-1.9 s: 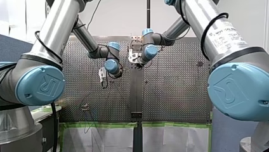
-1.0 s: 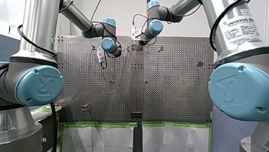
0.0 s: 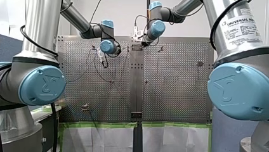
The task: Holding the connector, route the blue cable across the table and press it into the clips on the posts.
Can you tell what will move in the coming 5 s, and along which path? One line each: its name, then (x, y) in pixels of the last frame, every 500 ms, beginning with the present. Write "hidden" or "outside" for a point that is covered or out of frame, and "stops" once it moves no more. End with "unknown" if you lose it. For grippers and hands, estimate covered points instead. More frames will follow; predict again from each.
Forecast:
blue cable with connector: (95, 79) (96, 78) (97, 78) (98, 78) (98, 78) (98, 78) (99, 78) (99, 77) stops
robot's left gripper: (119, 49) (120, 48) (121, 51) (121, 52) (121, 52) (120, 54) (119, 54) (120, 51) (124, 36) (133, 36) (135, 41)
robot's right gripper: (143, 44) (144, 47) (146, 47) (148, 48) (149, 48) (149, 48) (149, 48) (150, 47) (153, 48) stops

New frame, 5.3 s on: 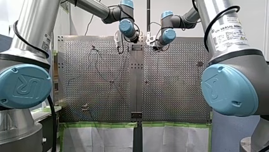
robot's left gripper: (136, 38) (138, 43) (140, 44) (141, 46) (140, 49) (139, 49) (139, 49) (136, 48) (135, 47) (137, 55) (137, 67)
robot's right gripper: (155, 48) (155, 48) (155, 48) (155, 48) (155, 48) (155, 48) (155, 48) (154, 48) (152, 51) (153, 53) (155, 62)

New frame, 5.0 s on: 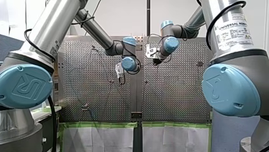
blue cable with connector: (104, 76) (106, 77) (108, 78) (109, 78) (110, 78) (111, 78) (112, 78) (113, 77) stops
robot's left gripper: (137, 67) (135, 82) (135, 85) (139, 85) (140, 83) (140, 84) (139, 82) (139, 83) (138, 83) (139, 85) (140, 82)
robot's right gripper: (155, 62) (156, 68) (156, 77) (158, 77) (161, 81) (162, 80) (164, 82) (167, 80) (168, 81) stops

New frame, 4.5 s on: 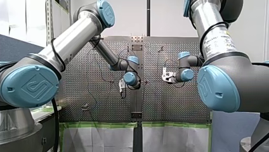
robot's left gripper: (139, 85) (140, 82) (146, 82) (157, 79) (157, 82) (159, 81) (158, 85) (158, 81) (158, 82) (158, 79) (159, 71)
robot's right gripper: (168, 81) (169, 82) (172, 83) (174, 83) (174, 83) (174, 83) (174, 83) (174, 83) (174, 83) (171, 80) (173, 67)

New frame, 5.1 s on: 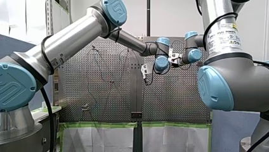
blue cable with connector: (118, 74) (120, 71) (120, 69) stops
robot's left gripper: (159, 69) (157, 60) (153, 48) (155, 48) (155, 52) (152, 52) (153, 53) (155, 54) (157, 53) (158, 44) (151, 35)
robot's right gripper: (173, 64) (172, 50) (172, 50) (172, 47) stops

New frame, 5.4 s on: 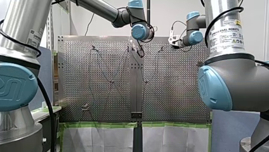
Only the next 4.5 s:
robot's left gripper: (151, 32) (148, 42) (144, 46) (140, 66) (136, 84) (121, 92) stops

